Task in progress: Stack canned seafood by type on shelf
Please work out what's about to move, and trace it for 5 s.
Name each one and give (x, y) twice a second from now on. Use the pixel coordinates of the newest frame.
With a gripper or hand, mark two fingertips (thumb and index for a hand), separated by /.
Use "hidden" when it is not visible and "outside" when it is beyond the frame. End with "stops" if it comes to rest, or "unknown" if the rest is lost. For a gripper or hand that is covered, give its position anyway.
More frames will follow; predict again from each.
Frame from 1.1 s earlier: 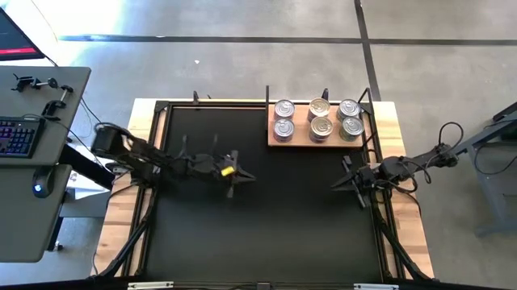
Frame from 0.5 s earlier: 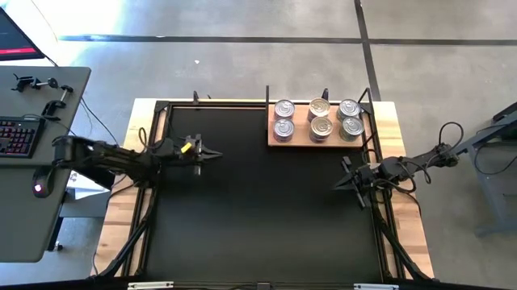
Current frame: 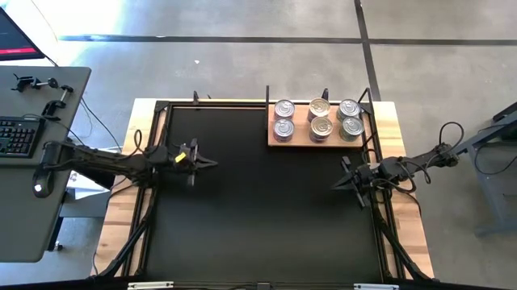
left gripper: (218, 164)/(218, 163) (210, 172)/(210, 170) (202, 169)/(202, 167) stops
right gripper: (330, 187)/(331, 189) (330, 187)/(331, 188) (333, 188)/(334, 190) (338, 184)/(338, 186) (336, 179)/(336, 180) (334, 183)/(335, 184) (331, 180)/(332, 182) (327, 174)/(327, 176) stops

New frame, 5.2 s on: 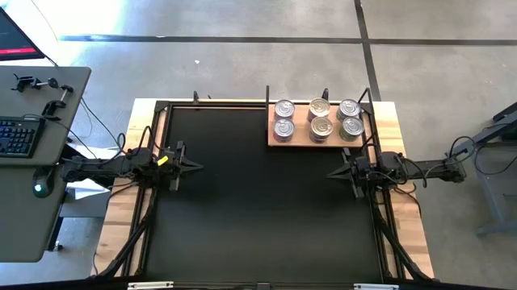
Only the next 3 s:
human hand: outside outside outside outside outside (15, 184)/(27, 183) (35, 172)/(46, 170)

